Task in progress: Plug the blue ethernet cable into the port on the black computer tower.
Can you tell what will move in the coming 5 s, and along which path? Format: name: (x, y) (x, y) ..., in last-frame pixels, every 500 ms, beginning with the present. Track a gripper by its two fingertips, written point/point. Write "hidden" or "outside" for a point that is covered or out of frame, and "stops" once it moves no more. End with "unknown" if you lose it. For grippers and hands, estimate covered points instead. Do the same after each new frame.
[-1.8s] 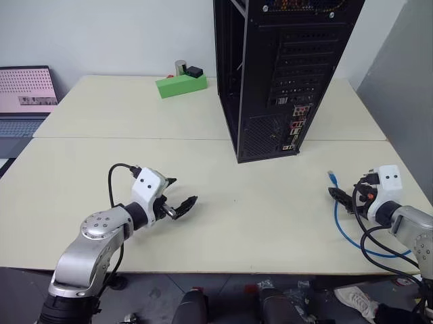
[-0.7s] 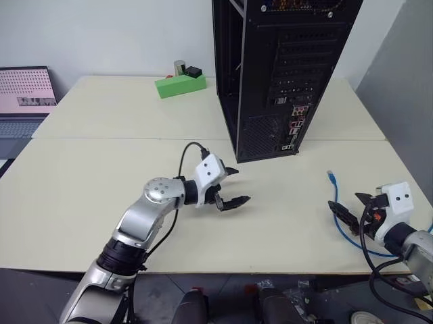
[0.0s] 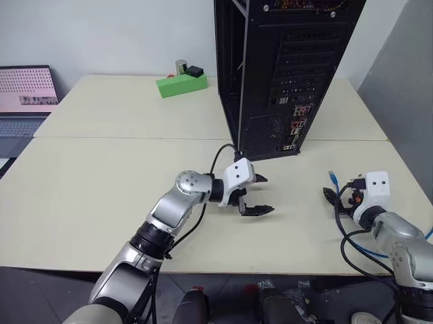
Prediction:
blue ethernet cable: (360, 243) (360, 243) (343, 243) (326, 243) (323, 245) (323, 246) (323, 247) (321, 243) (319, 239) stops
left gripper: (268, 180)/(275, 209) (273, 179)/(279, 209) (260, 184)/(265, 213) (247, 189)/(251, 217) (247, 194)/(249, 215) (249, 200)/(250, 209) (248, 205)/(248, 211) (245, 200)/(244, 208) (245, 191)/(242, 200) stops
right gripper: (323, 188)/(348, 183) (326, 183)/(340, 180) (293, 193)/(301, 189) (259, 203)/(261, 197) (253, 207)/(254, 201) (255, 206)/(256, 201) (268, 211)/(269, 193) (263, 213)/(267, 191) (248, 209)/(253, 194) (246, 203)/(250, 193) (247, 200)/(249, 194)

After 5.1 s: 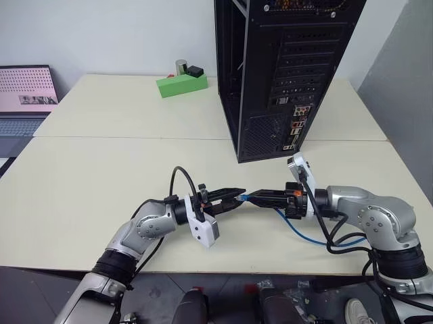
blue ethernet cable: (319, 240) (327, 235) (335, 216) (334, 211) (333, 209) (332, 206) (329, 204) (325, 201) (324, 200) (321, 199) (325, 201)
left gripper: (246, 190)/(244, 201) (235, 179)/(244, 206) (239, 149)/(260, 168) (252, 144)/(275, 160) (254, 144)/(277, 161) stops
right gripper: (247, 199)/(249, 194) (267, 176)/(269, 173) (289, 146)/(292, 143) (300, 136)/(303, 134) (298, 134)/(301, 132) (298, 132)/(301, 129) (296, 130)/(299, 127) (292, 127)/(296, 125) (292, 127)/(295, 124) (290, 126)/(293, 124) (292, 127)/(299, 124)

